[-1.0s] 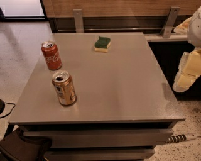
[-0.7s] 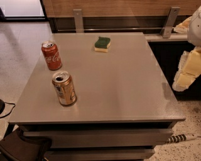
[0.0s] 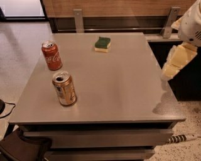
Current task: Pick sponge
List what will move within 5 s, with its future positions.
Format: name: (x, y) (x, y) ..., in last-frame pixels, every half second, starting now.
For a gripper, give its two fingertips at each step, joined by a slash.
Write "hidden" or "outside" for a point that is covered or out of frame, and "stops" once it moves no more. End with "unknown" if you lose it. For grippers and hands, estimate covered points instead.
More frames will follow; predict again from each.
robot gripper: (164, 78)/(172, 26) (137, 68)/(163, 32) (122, 59)/(152, 34) (113, 47)/(147, 24) (111, 37)/(147, 15) (107, 39)/(142, 18) (102, 46)/(134, 25) (101, 50)/(131, 32) (99, 50)/(126, 36) (94, 47)/(119, 35) (93, 46)/(114, 35)

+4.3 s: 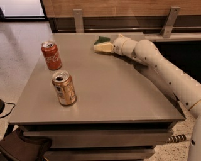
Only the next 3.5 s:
green and yellow sponge: (102, 44) (102, 43) (101, 42) (102, 41) (105, 37) (108, 33) (111, 29) (114, 26)
robot gripper: (95, 48)/(120, 35) (94, 47)/(116, 35) (93, 45)/(111, 35) (93, 43)/(109, 33) (96, 40)/(113, 29) (99, 36)/(116, 26) (102, 33)/(120, 20) (105, 30)/(122, 16)

